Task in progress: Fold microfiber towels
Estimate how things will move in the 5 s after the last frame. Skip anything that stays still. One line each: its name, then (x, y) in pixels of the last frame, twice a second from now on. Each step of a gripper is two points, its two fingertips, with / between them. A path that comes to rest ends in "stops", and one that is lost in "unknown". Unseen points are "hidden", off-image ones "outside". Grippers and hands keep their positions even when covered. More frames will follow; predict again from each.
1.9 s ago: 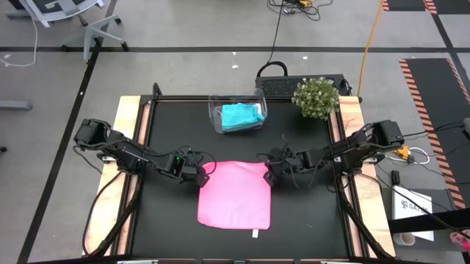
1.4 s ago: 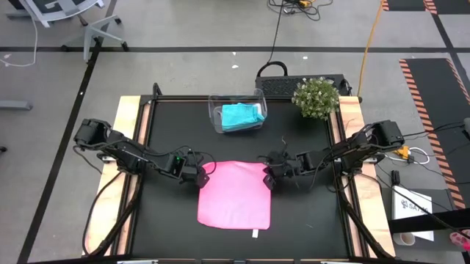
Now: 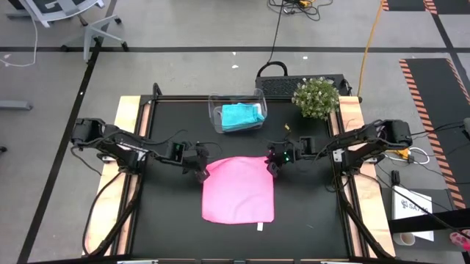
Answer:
pink microfiber towel: (239, 190) (239, 190) (238, 190) (237, 189) (237, 189) (240, 186) (241, 185) (241, 185) (242, 184) (244, 177) (244, 173)
robot's left gripper: (203, 162)/(206, 166) (206, 167)/(206, 173) (207, 166)/(208, 172) (209, 166)/(210, 172) (208, 165)/(210, 171) (205, 160)/(207, 166) (208, 161)/(208, 167) (212, 160)/(212, 166) (213, 161)/(214, 163) (215, 153)/(215, 153) (218, 148)/(218, 148)
robot's right gripper: (264, 163)/(266, 159) (268, 161)/(272, 156) (270, 161)/(273, 156) (263, 164)/(266, 159) (264, 162)/(264, 162) (267, 155)/(267, 155) (268, 155)/(268, 155) (268, 155)/(268, 155) (269, 154)/(269, 154) (271, 147)/(271, 147) (273, 148)/(273, 148)

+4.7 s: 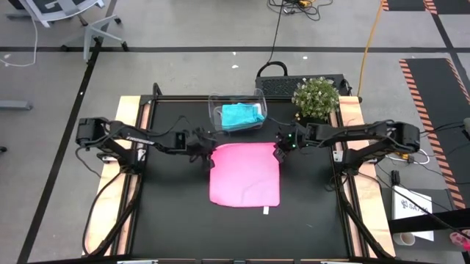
pink microfiber towel: (245, 175) (244, 177) (243, 184) (243, 188) (243, 189) (243, 189) (243, 189) (243, 189) stops
robot's left gripper: (216, 150)/(216, 150) (216, 151)/(216, 151) (213, 172)/(213, 172) (210, 185)/(210, 185) (207, 191)/(208, 196) (213, 170)/(215, 175) (215, 177)/(218, 182) stops
robot's right gripper: (273, 147)/(273, 147) (273, 155)/(273, 155) (277, 181)/(277, 181) (276, 196)/(276, 196) (276, 199)/(277, 198) (273, 190)/(274, 187) (274, 194)/(274, 193) (276, 212)/(276, 211) (268, 190)/(268, 190) (270, 201)/(270, 201) (278, 208)/(278, 208)

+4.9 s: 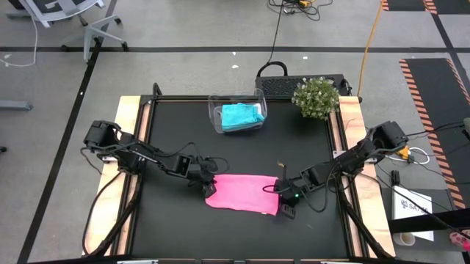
pink microfiber towel: (242, 193) (242, 193) (242, 193) (242, 193) (243, 193) (246, 189) (248, 185) (247, 185) (247, 184) (249, 180) (250, 177)
robot's left gripper: (214, 178)/(216, 183) (216, 175)/(218, 181) (212, 171)/(214, 176) (216, 176)/(217, 182) (218, 181)/(219, 187) (219, 181)/(219, 187) (223, 186)/(223, 192) (216, 186)/(216, 192) (217, 184)/(217, 190) (221, 180)/(221, 186) (224, 183)/(225, 189)
robot's right gripper: (279, 209)/(279, 209) (271, 195)/(271, 195) (268, 181)/(269, 179) (273, 181)/(274, 177) (274, 183)/(275, 179) (276, 172)/(277, 171) (276, 168)/(276, 167) (278, 167)/(278, 166) (275, 168)/(275, 168) (274, 162)/(274, 162) (274, 158)/(274, 158)

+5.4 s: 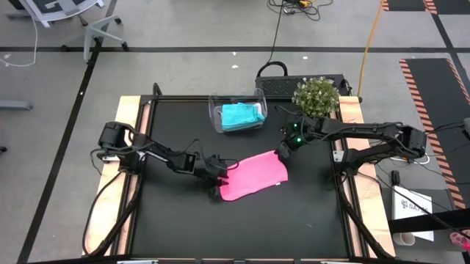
pink microfiber towel: (251, 175) (248, 175) (239, 178) (237, 179) (236, 178) stops
robot's left gripper: (227, 179)/(227, 185) (227, 175)/(228, 180) (229, 173)/(230, 179) (226, 172)/(227, 177) (218, 166)/(219, 172) (217, 164)/(218, 170) (224, 162)/(225, 167) (229, 170)/(229, 176) (231, 170)/(232, 176) (223, 171)/(224, 177) (222, 171)/(223, 176)
robot's right gripper: (274, 153)/(274, 153) (260, 156)/(260, 156) (237, 164)/(237, 164) (228, 167)/(228, 167) (229, 165)/(229, 165) (228, 167)/(229, 165) (239, 175)/(241, 175) (248, 177)/(251, 176) (255, 170)/(258, 168) (251, 176)/(254, 174) (245, 175)/(247, 173)

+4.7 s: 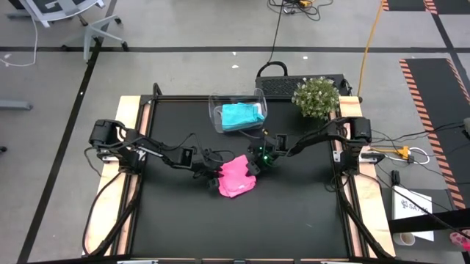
pink microfiber towel: (236, 176) (235, 175) (233, 175) (232, 175) (233, 176) (235, 176) (234, 174) (234, 168) (236, 159) (237, 144) (239, 111)
robot's left gripper: (222, 171)/(223, 176) (222, 171)/(223, 176) (219, 165)/(221, 170) (207, 172)/(212, 174) (216, 181)/(220, 183) (217, 182)/(221, 184) (218, 173)/(222, 175) (218, 175)/(222, 177) (224, 169)/(224, 170) (231, 143)/(231, 144) (231, 109)/(231, 109)
robot's right gripper: (246, 176)/(249, 174) (244, 174)/(247, 172) (242, 174)/(244, 173) (243, 175)/(244, 173) (243, 175)/(244, 174) (244, 177)/(245, 175) (244, 177)/(245, 175) (244, 176)/(244, 176) (243, 174)/(243, 174) (243, 150)/(243, 150) (244, 111)/(244, 111)

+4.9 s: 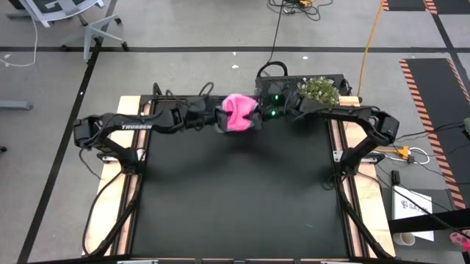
pink microfiber towel: (239, 112) (242, 107) (242, 109) (243, 110) (243, 111) (241, 120) (239, 128) (238, 131) stops
clear plastic container: (238, 112) (238, 112) (238, 113) (238, 113) (238, 114) (236, 120) (234, 127) stops
folded turquoise towel: (242, 116) (242, 116) (242, 116) (242, 116) (242, 117) (240, 125) (239, 132) (238, 136) stops
robot's left gripper: (232, 114)/(232, 114) (232, 111)/(232, 111) (229, 112)/(230, 112) (224, 108)/(228, 110) (231, 101)/(235, 104) (233, 103)/(237, 106) (235, 108)/(238, 110) (236, 113)/(238, 116) (225, 112)/(226, 113) (225, 116)/(226, 116) (213, 122)/(214, 123)
robot's right gripper: (243, 119)/(243, 119) (252, 106)/(252, 106) (250, 112)/(250, 112) (254, 109)/(257, 107) (251, 108)/(253, 106) (250, 120)/(250, 120) (248, 132)/(248, 132) (252, 123)/(252, 123) (252, 130)/(252, 130) (246, 137)/(248, 134) (247, 132)/(249, 129)

